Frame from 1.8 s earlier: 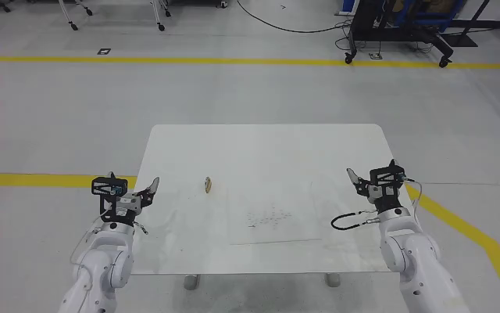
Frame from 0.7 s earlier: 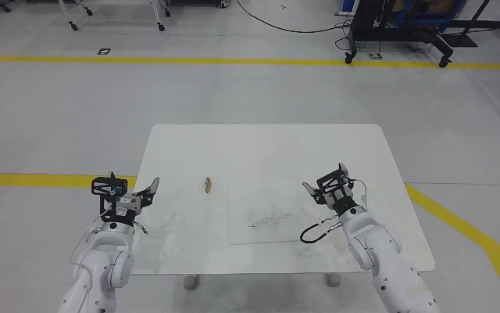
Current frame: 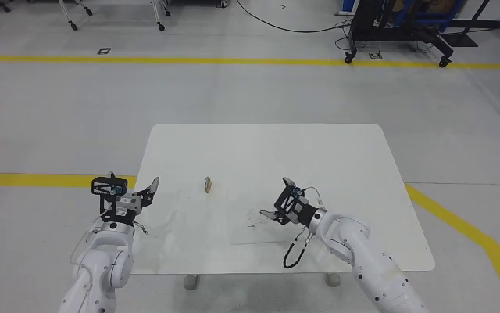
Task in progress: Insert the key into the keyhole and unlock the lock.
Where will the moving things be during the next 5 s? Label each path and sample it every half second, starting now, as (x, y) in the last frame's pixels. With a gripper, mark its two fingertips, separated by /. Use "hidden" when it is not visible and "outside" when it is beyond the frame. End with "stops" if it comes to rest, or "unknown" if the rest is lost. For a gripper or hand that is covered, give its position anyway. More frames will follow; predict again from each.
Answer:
small silver key: (252, 226) (252, 226) (252, 226) (252, 209) (257, 202) (256, 206) (261, 198) (263, 192) (259, 191) (265, 175) (266, 179)
clear plastic sheet: (272, 212) (272, 212) (272, 212) (273, 202) (277, 196) (277, 197) (281, 197) stops
robot's left gripper: (113, 174)/(163, 180) (113, 174)/(163, 180) (113, 174)/(163, 180) (113, 174)/(163, 180) (113, 174)/(163, 180) (184, 151)/(224, 182) (224, 150)/(250, 185) (212, 151)/(238, 184) (181, 139)/(220, 166) (201, 156)/(225, 165) (212, 160)/(230, 170)
robot's right gripper: (260, 215)/(284, 179) (248, 243)/(256, 200) (248, 224)/(248, 222) (249, 211)/(250, 210) (253, 203)/(254, 203) (253, 206)/(253, 205) (260, 197)/(260, 197) (261, 190)/(261, 190) (256, 190)/(256, 190) (268, 170)/(268, 170) (270, 173)/(270, 173)

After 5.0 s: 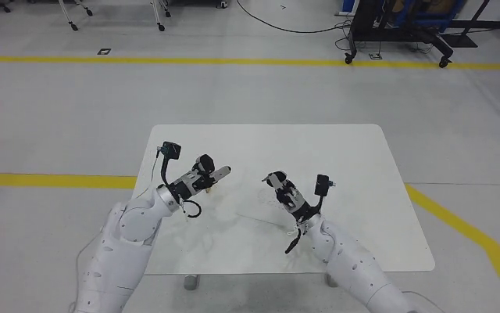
small silver key: (266, 179) (254, 177) (244, 176) (242, 177) (242, 175) (240, 170) (243, 177) (248, 192) (248, 196) (248, 200) (260, 185)
robot's left gripper: (212, 160)/(230, 170) (226, 170)/(240, 182) (238, 178)/(246, 183) (242, 180)/(242, 181) (240, 177)/(240, 178) (235, 170)/(235, 170) (238, 179)/(238, 179) (245, 196)/(245, 196) (246, 199)/(246, 199) (246, 200)/(246, 200) (243, 195)/(247, 199)
robot's right gripper: (270, 173)/(270, 173) (250, 171)/(249, 171) (246, 170)/(246, 170) (245, 170)/(245, 170) (246, 172)/(245, 172) (252, 178)/(245, 177) (244, 199)/(250, 185) (250, 206)/(249, 196) (250, 199)/(249, 196) (248, 199)/(248, 199) (247, 201)/(247, 201)

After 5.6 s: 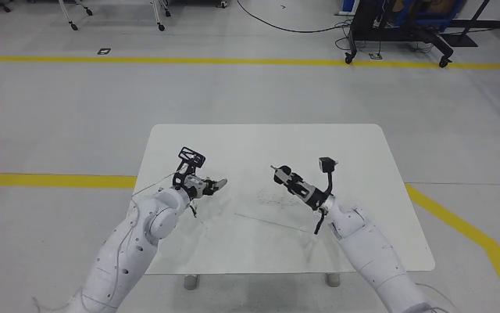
small silver key: (275, 168) (276, 167) (277, 166) (277, 166) (277, 166) (277, 166) (277, 166) (274, 168) (264, 172) (251, 171) (246, 167)
brass padlock: (208, 185) (208, 185) (209, 184) (209, 182) (212, 177) (222, 169) (227, 165) (228, 166) (229, 169) (232, 175) (235, 180)
robot's left gripper: (196, 165)/(229, 183) (198, 171)/(229, 187) (210, 181)/(216, 184) (210, 181)/(211, 182) (209, 178)/(209, 179) (219, 163)/(219, 163) (224, 163)/(224, 163) (224, 163)/(224, 163) (225, 167)/(225, 167) (230, 174)/(230, 173) (234, 178)/(234, 178)
robot's right gripper: (275, 170)/(275, 170) (277, 168)/(277, 168) (277, 168)/(277, 168) (277, 168)/(277, 168) (277, 168)/(277, 168) (277, 168)/(277, 168) (277, 168)/(277, 168) (277, 168)/(277, 168) (259, 168)/(259, 168) (245, 171)/(245, 171) (247, 170)/(247, 170)

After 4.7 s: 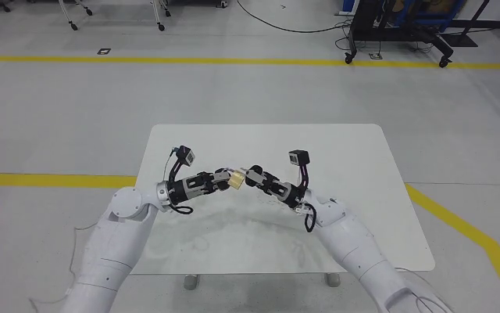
small silver key: (245, 171) (247, 164) (252, 158) (241, 167) (241, 171) (251, 166) (253, 169) (250, 177) (248, 185) (245, 187) (245, 189)
brass padlock: (234, 178) (237, 181) (237, 182) (237, 183) (223, 184) (222, 180) (222, 176) (227, 178) (231, 180) (234, 182) (236, 184)
robot's left gripper: (231, 174)/(230, 174) (234, 179)/(234, 179) (235, 180)/(235, 180) (235, 181)/(235, 181) (228, 174)/(228, 174) (227, 172)/(227, 172) (227, 168)/(227, 168) (231, 179)/(231, 178) (234, 176)/(234, 175) (239, 180)/(239, 180) (241, 182)/(241, 181)
robot's right gripper: (246, 172)/(246, 172) (248, 166)/(247, 166) (252, 160)/(252, 160) (241, 167)/(241, 167) (244, 171)/(243, 171) (250, 167)/(250, 167) (254, 169)/(254, 169) (254, 180)/(254, 180) (248, 186)/(248, 186) (246, 192)/(246, 192) (246, 191)/(246, 191)

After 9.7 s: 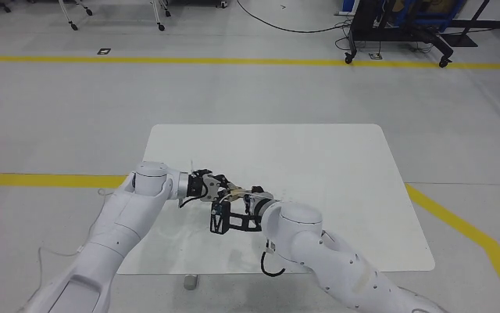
robot's right gripper: (245, 196)/(245, 196) (242, 197)/(242, 197) (243, 197)/(243, 197) (244, 197)/(244, 196) (244, 196)/(244, 196) (242, 204)/(244, 187) (231, 204)/(235, 189) (234, 200)/(234, 199) (233, 196)/(233, 196) (236, 197)/(236, 197) (238, 194)/(238, 194)

